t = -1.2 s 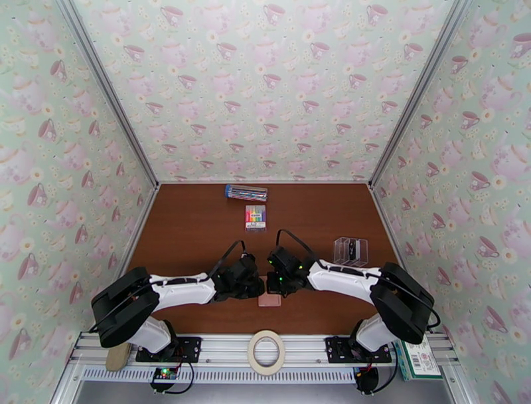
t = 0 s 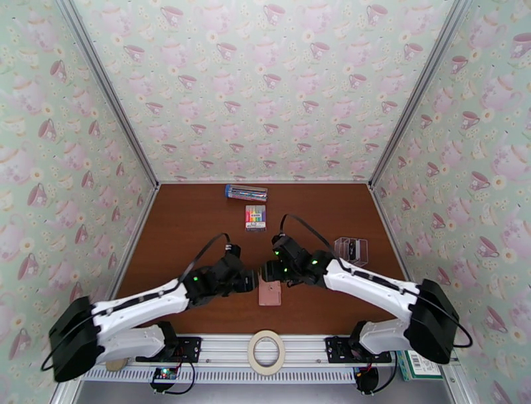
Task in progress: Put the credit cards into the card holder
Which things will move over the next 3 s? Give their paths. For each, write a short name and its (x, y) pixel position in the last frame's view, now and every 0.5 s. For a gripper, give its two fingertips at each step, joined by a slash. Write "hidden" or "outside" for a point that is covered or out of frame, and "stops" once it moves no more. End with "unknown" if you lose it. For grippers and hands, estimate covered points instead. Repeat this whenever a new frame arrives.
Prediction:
left gripper: (258, 285)/(258, 274) (176, 259)/(208, 246) (154, 251)/(187, 239) (154, 244)/(184, 234) (163, 235)/(194, 229) (164, 231)/(195, 225) (164, 231)/(195, 225)
right gripper: (260, 269)/(261, 277) (314, 238)/(346, 247) (339, 238)/(372, 249) (345, 229)/(376, 243) (331, 227)/(362, 234) stops

